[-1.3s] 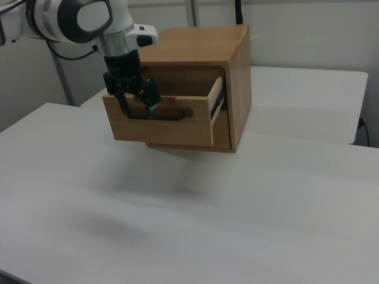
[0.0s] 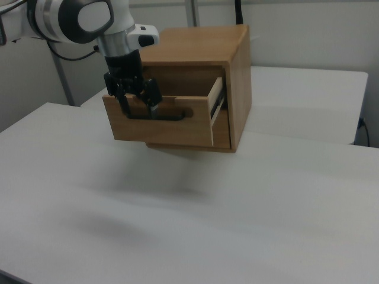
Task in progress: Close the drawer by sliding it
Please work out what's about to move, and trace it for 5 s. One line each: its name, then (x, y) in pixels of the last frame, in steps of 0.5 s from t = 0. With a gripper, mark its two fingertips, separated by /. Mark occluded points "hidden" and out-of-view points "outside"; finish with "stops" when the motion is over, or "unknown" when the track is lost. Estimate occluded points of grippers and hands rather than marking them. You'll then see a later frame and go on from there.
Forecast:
wooden drawer with black handle: (165, 115) (165, 115) (165, 115) (165, 115) (165, 114) (167, 111) (169, 106) (173, 100) (177, 94) (179, 91) (179, 90)
gripper: (154, 117)/(128, 111) (155, 117)/(128, 112) (161, 120)/(131, 118) (158, 131)/(138, 129) (152, 131)/(152, 130) (157, 127)/(157, 127) (165, 118)/(165, 118) (172, 95)/(172, 95) (176, 84)/(176, 84) stops

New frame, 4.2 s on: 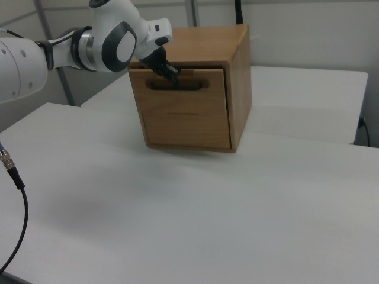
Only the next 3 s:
gripper: (177, 83)/(177, 83) (178, 83)/(178, 83) (179, 82)/(179, 81) (181, 80)/(180, 80) (187, 80)/(180, 76) (167, 82)/(152, 71) (144, 104)/(126, 94)

